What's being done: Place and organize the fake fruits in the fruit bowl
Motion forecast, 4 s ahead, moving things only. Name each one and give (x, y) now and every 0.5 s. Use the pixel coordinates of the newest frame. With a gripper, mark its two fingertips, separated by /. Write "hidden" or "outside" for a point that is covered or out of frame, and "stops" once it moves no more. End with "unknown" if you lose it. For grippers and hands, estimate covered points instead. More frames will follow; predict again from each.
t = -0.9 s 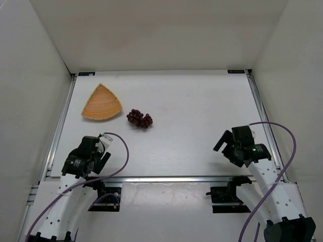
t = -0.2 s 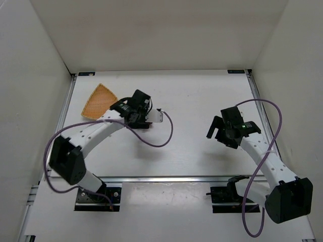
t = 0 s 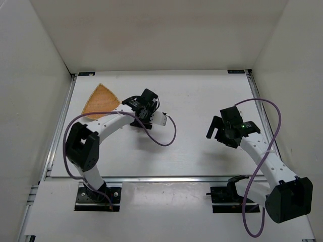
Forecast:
dark red grape bunch: hidden (140, 118) (140, 113) (131, 99) (110, 104) (107, 106) stops
left gripper: (132, 125)/(123, 104) (139, 123)/(136, 110) (140, 115)/(137, 106) (131, 99)/(125, 95) (112, 102)/(103, 97) (78, 109)/(55, 110) (64, 131)/(35, 137) (68, 146)/(41, 155) (68, 146)/(41, 154)

